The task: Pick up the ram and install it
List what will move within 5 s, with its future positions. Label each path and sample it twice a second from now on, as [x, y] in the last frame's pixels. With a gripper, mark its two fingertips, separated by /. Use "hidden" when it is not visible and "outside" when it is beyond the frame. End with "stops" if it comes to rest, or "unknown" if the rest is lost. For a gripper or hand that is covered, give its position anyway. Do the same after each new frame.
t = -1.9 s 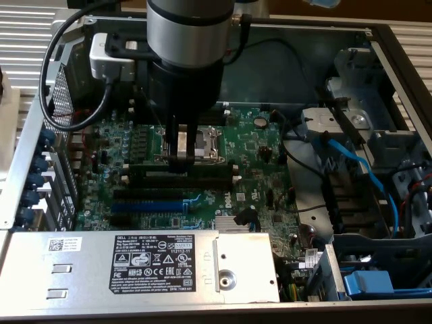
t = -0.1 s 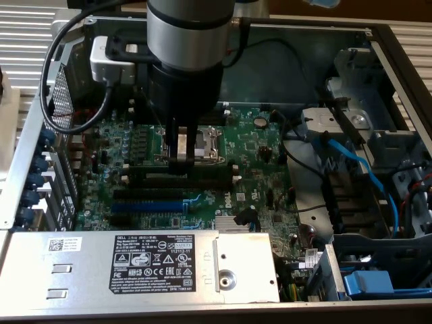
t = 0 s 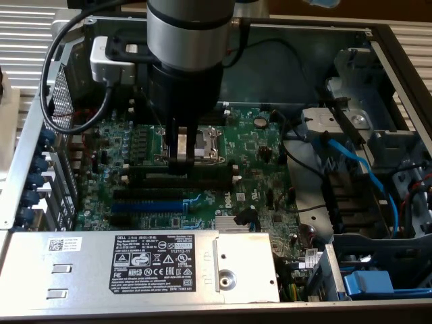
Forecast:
gripper: [177, 176]/[177, 178] [177, 177]/[177, 178] [177, 178]/[177, 179] [177, 178]/[177, 179] [177, 177]/[177, 179] [177, 174]/[177, 183] [177, 173]/[177, 183] [177, 169]/[177, 179] stops

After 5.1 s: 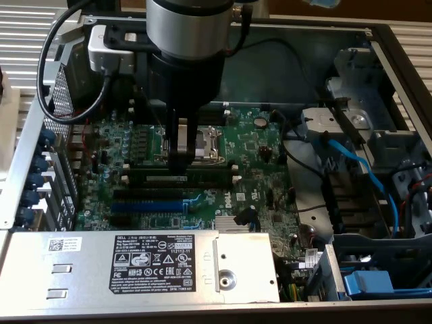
gripper: [177, 166]/[177, 175] [177, 168]/[177, 173] [177, 171]/[177, 171] [177, 171]/[177, 171] [179, 170]/[179, 171] [180, 170]/[180, 171] [182, 171]/[182, 171] [185, 171]/[185, 171] stops

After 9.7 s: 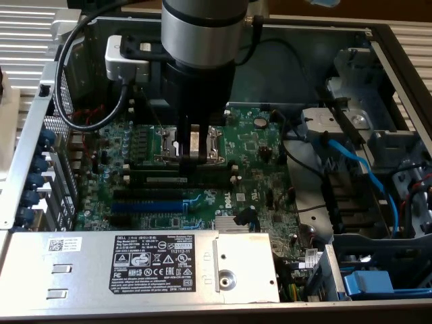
gripper: [187, 176]/[187, 176] [187, 176]/[187, 176] [186, 176]/[186, 176] [186, 176]/[186, 177] [185, 177]/[185, 177] [185, 176]/[185, 176] [185, 171]/[185, 171] [184, 170]/[184, 170] [183, 170]/[183, 170] [181, 170]/[181, 170] [179, 170]/[179, 170]

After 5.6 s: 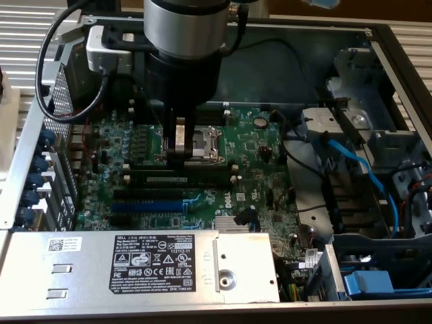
gripper: [175, 171]/[175, 171] [175, 172]/[175, 173] [172, 173]/[172, 173] [170, 174]/[170, 174] [169, 175]/[169, 176] [169, 177]/[169, 177] [169, 169]/[169, 169] [171, 164]/[171, 164] [175, 163]/[175, 163] stops

